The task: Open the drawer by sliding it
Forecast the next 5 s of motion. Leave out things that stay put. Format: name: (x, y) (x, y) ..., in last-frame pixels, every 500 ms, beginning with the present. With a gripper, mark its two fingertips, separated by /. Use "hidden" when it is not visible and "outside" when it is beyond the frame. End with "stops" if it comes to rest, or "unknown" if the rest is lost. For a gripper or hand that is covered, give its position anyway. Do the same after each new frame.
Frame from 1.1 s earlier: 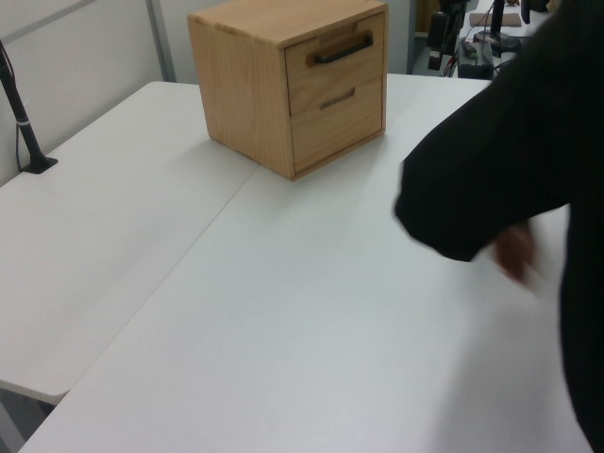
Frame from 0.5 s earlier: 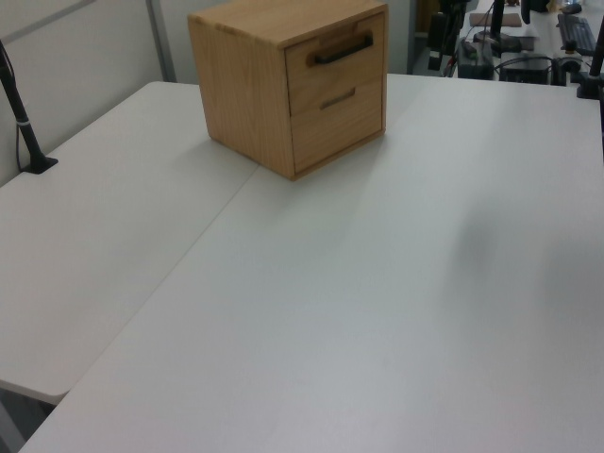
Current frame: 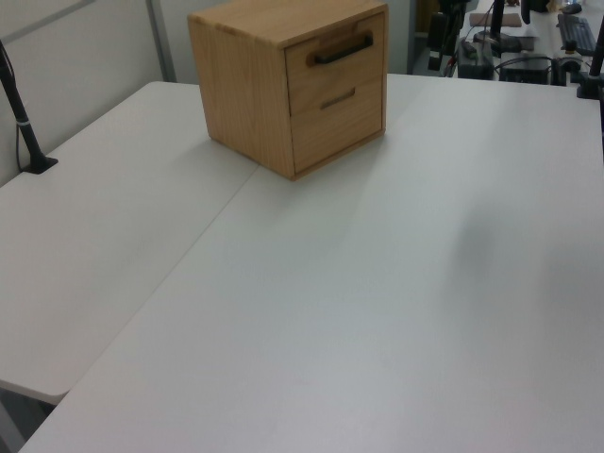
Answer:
wooden drawer with black handle: (335, 64) (335, 64) (335, 64) (335, 64) (335, 64) (335, 64) (335, 64) (335, 64) (336, 64) (345, 69) (355, 74)
gripper: (447, 56)/(434, 70) (454, 56)/(428, 67) (454, 54)/(417, 51) (419, 52)/(383, 37) (383, 51)/(361, 33) (361, 49)/(349, 36) (352, 54)/(340, 42) (351, 64)/(340, 54) (347, 59)/(342, 54) (360, 63)/(354, 59) (382, 70)/(375, 67)

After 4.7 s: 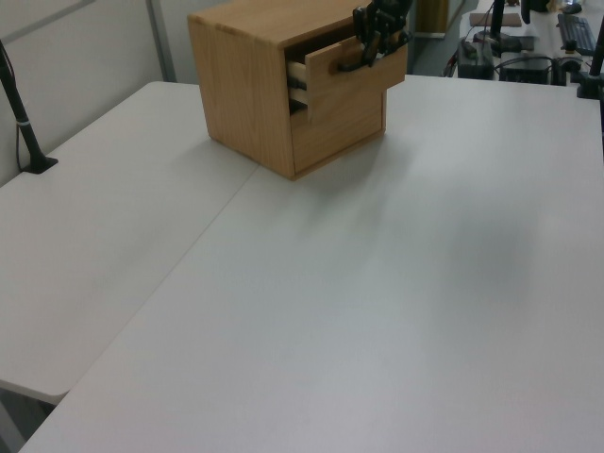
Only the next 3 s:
wooden drawer with black handle: (350, 72) (360, 76) (369, 81) stops
gripper: (369, 66)/(363, 62) (392, 74)/(384, 71) (408, 81)/(401, 80) (416, 89)/(399, 88) (433, 72)/(389, 71) (433, 62)/(392, 65) (435, 50)/(408, 60)

